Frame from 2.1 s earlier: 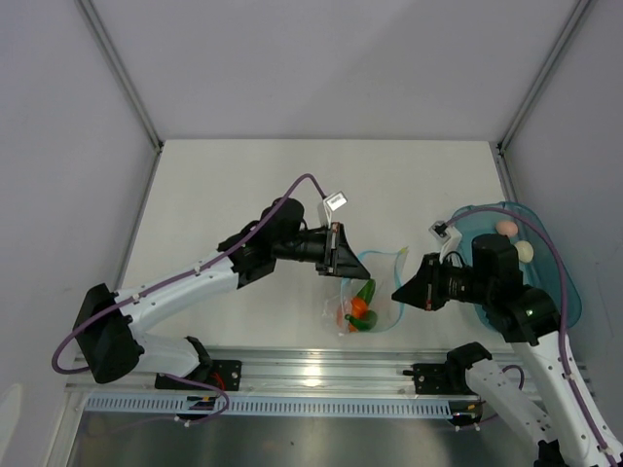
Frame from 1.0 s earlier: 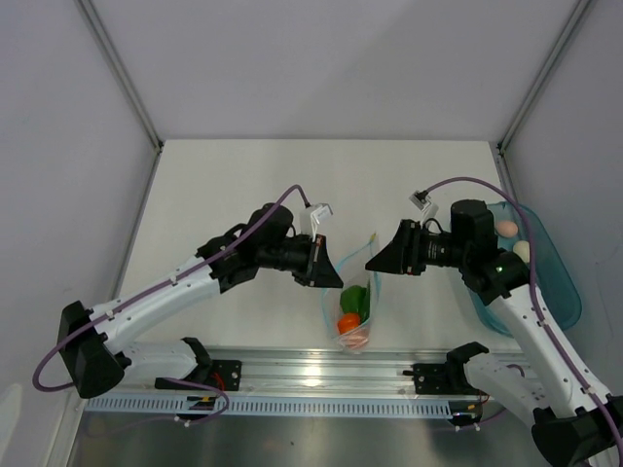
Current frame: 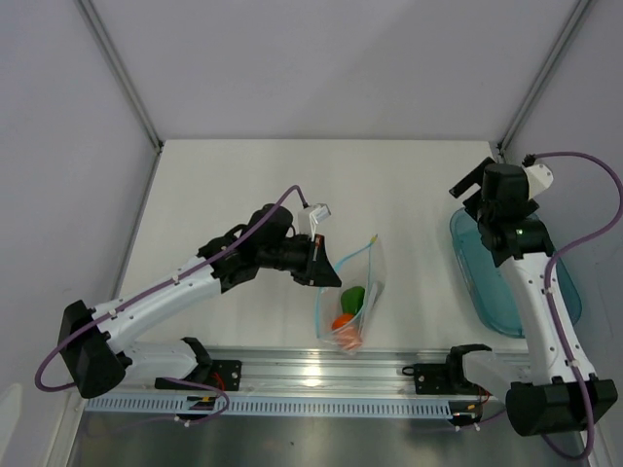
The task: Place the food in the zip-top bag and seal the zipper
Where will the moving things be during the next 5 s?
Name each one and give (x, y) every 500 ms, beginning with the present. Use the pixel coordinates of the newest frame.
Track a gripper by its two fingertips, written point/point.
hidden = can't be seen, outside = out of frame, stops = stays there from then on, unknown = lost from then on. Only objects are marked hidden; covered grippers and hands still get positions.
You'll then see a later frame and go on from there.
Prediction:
clear zip-top bag with blue zipper: (351, 297) (355, 297) (360, 295) (364, 292) stops
robot's left gripper: (340, 282)/(340, 282) (340, 286)/(340, 286) (345, 278)/(345, 278) (350, 276)/(350, 276) stops
robot's right gripper: (464, 186)/(491, 213) (496, 211)/(511, 241) (509, 231)/(520, 257) (509, 239)/(519, 265) (512, 231)/(524, 256) (503, 233)/(526, 248) (506, 241)/(532, 252) (514, 244)/(540, 255) (517, 245)/(539, 254) (518, 247)/(533, 253) (519, 252)/(534, 258)

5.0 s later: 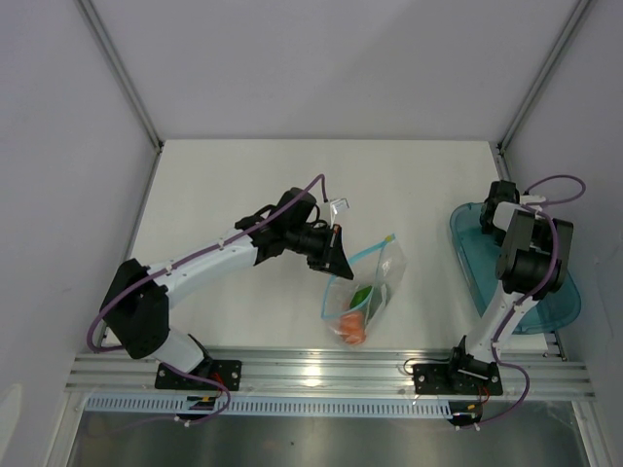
white egg: hidden hidden hidden (376, 238) (345, 287) (347, 323) (348, 328) (348, 328) (348, 329) (351, 327) (355, 322)
robot's right gripper: (519, 252)/(534, 258) (501, 225)/(518, 232) (434, 200)/(454, 203) (351, 252)/(365, 243) (342, 284)/(356, 273) (338, 289)/(364, 269) (351, 255)/(385, 240) (447, 177)/(488, 182) (494, 201)/(530, 214) (494, 226)/(526, 237) (493, 225)/(524, 235)

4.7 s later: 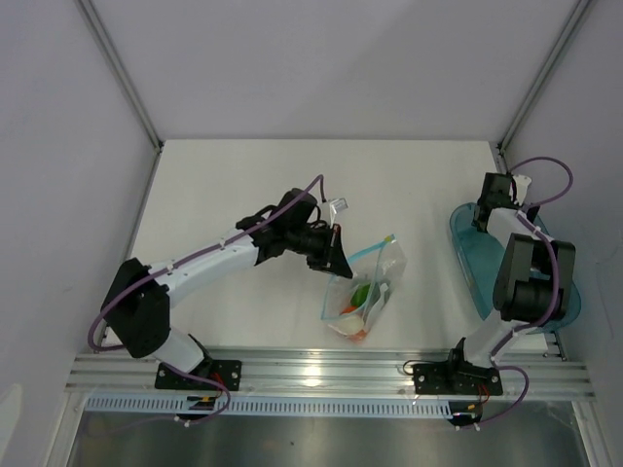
clear zip-top bag with blue zipper: (365, 289) (370, 285) (371, 284) (373, 283) (376, 281) stops
white egg: (352, 325) (356, 320) (358, 319) (359, 318) stops
orange tomato: (351, 314) (355, 310) (356, 308) (357, 307) (361, 304) stops
green bell pepper: (363, 295) (368, 293) (369, 292) (370, 291) (374, 288) stops
long green chili: (377, 300) (380, 296) (382, 296) (383, 295) (386, 292) stops
reddish-orange sausage: (358, 335) (360, 330) (361, 327) (362, 326) stops
robot's left gripper: (352, 275)/(352, 275) (359, 271)/(359, 271) (360, 272)/(360, 272) (361, 271)/(361, 271) (366, 268)/(366, 268) stops
robot's right gripper: (493, 226)/(524, 237) (493, 224)/(524, 232) (492, 224)/(524, 229) (494, 225)/(527, 228) (492, 225)/(523, 226) (493, 223)/(518, 223) (497, 222)/(517, 223) stops

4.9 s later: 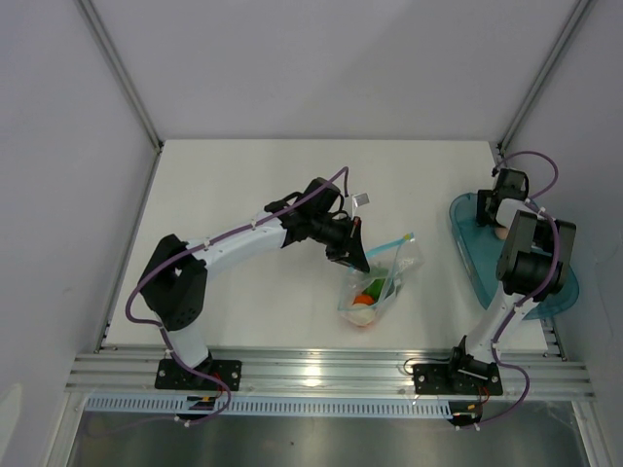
clear zip-top bag with blue zipper: (378, 280) (378, 280) (376, 281) (377, 282) (375, 281) (374, 281) (373, 283) (372, 286) (360, 290) (349, 291) (346, 293)
white egg: (363, 315) (362, 314) (362, 315) (362, 316) (361, 315) (358, 313) (356, 315) (356, 316) (345, 320) (338, 322) (335, 323)
brown egg: (504, 232) (500, 230) hidden hidden hidden hidden hidden (379, 282) (377, 273) stops
orange tomato: (363, 304) (363, 304) (363, 304) (364, 305) (362, 303) (359, 302) (357, 302) (356, 302) (348, 306) (342, 308) (341, 308)
green bell pepper: (376, 287) (376, 287) (375, 288) (377, 288) (375, 286) (372, 289) (370, 290) (369, 290) (362, 290) (356, 289) (355, 290)
long green chili: (386, 291) (386, 291) (385, 292) (385, 294) (381, 294) (375, 296) (372, 298) (372, 299) (368, 297) (361, 298) (359, 298)
reddish-orange sausage: (365, 322) (365, 322) (364, 323) (365, 324) (364, 322) (362, 319) (365, 313) (364, 312) (356, 315) (350, 319) (347, 321)
robot's left gripper: (369, 271)/(369, 271) (369, 271)/(369, 271) (369, 273)/(369, 273) (369, 275)/(369, 275) (371, 273)/(371, 273) (369, 271)/(369, 271) (367, 272)/(367, 272) (367, 274)/(367, 274) (356, 280)/(356, 280) (339, 288)/(339, 288) (337, 288)/(337, 288)
robot's right gripper: (488, 224)/(513, 225) (493, 225)/(509, 226) (496, 218)/(511, 219) (455, 184)/(472, 183) (371, 211)/(387, 202) (362, 273)/(376, 261) (360, 284)/(374, 274) (354, 280)/(385, 261) (380, 242)/(414, 232) (385, 255)/(399, 249) (373, 256)/(384, 247)

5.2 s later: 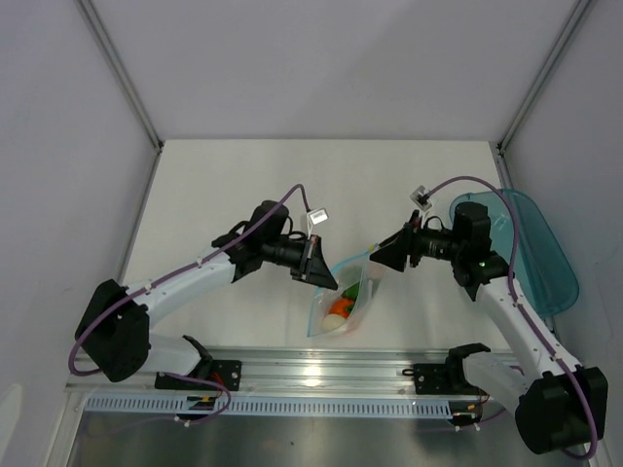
clear zip-top bag with blue zipper: (346, 294) (343, 296) (334, 300) (331, 299) (330, 297) (331, 299) (329, 301) stops
white egg: (334, 323) (331, 323) (318, 326) (309, 319) (305, 313) (306, 315) (304, 317) (303, 319) (301, 317) stops
brown egg: (376, 270) (374, 274) (371, 281) (375, 289) (377, 292) (377, 291) (376, 293) (376, 296) stops
orange tomato: (341, 308) (339, 309) (333, 315) (328, 316) (326, 314) (327, 314) (326, 315) (324, 316) stops
long green chili: (358, 299) (360, 299) (362, 303) (365, 307) (367, 309) (365, 309) (363, 310) (360, 313) stops
reddish-orange sausage: (347, 321) (346, 324) (340, 329) (334, 330) (331, 328) (332, 328) (332, 330) (331, 331) stops
robot's left gripper: (337, 286)/(337, 286) (337, 286)/(337, 286) (326, 268)/(338, 276) (338, 263)/(353, 280) (341, 272)/(341, 272) (340, 276)/(340, 276) (340, 273)/(343, 277) (347, 260)/(350, 264) (348, 267)/(352, 276) (340, 255)/(347, 265) (349, 266)/(351, 271)
robot's right gripper: (371, 255)/(378, 246) (362, 257)/(362, 257) (352, 266)/(352, 266) (351, 265)/(351, 265) (352, 267)/(352, 266) (352, 272)/(353, 271) (353, 269)/(353, 269) (348, 280)/(348, 280) stops

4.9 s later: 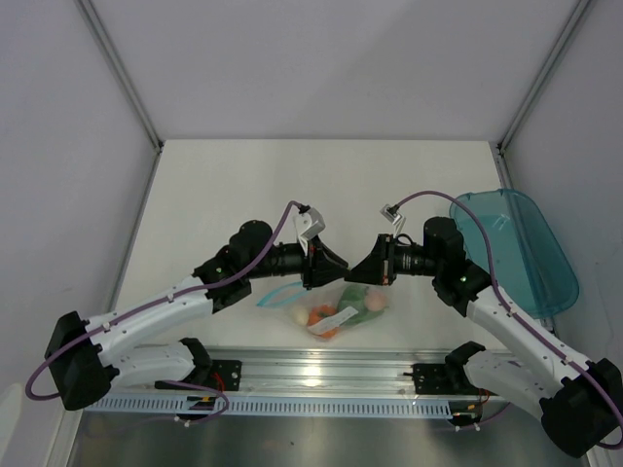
clear zip-top bag with blue zipper: (326, 302) (326, 302) (325, 302) (324, 303) (325, 304) (330, 307) (332, 311) (331, 315) (329, 318) stops
white egg: (300, 314) (299, 314) (299, 315) (297, 318) (297, 318) (306, 328) (311, 334) stops
orange tomato: (321, 317) (321, 317) (321, 317) (319, 320) (320, 320) (328, 324) (332, 327) stops
reddish-orange sausage: (327, 332) (327, 332) (326, 332) (325, 335) (327, 335) (335, 338) (342, 340) stops
robot's left gripper: (349, 266)/(351, 271) (348, 264)/(351, 272) (344, 263)/(347, 268) (347, 266)/(349, 271) (349, 270)/(349, 270) (344, 268)/(344, 268) (343, 271)/(343, 271) (333, 284)/(333, 284) stops
robot's right gripper: (345, 277)/(345, 277) (344, 277)/(344, 277) (344, 277)/(344, 277) (343, 279)/(343, 279) (343, 278)/(343, 278) (346, 273)/(346, 273) (349, 268)/(349, 268) (353, 261)/(353, 261) (341, 279)/(342, 275) (336, 285)/(336, 285) (335, 287)/(335, 286)

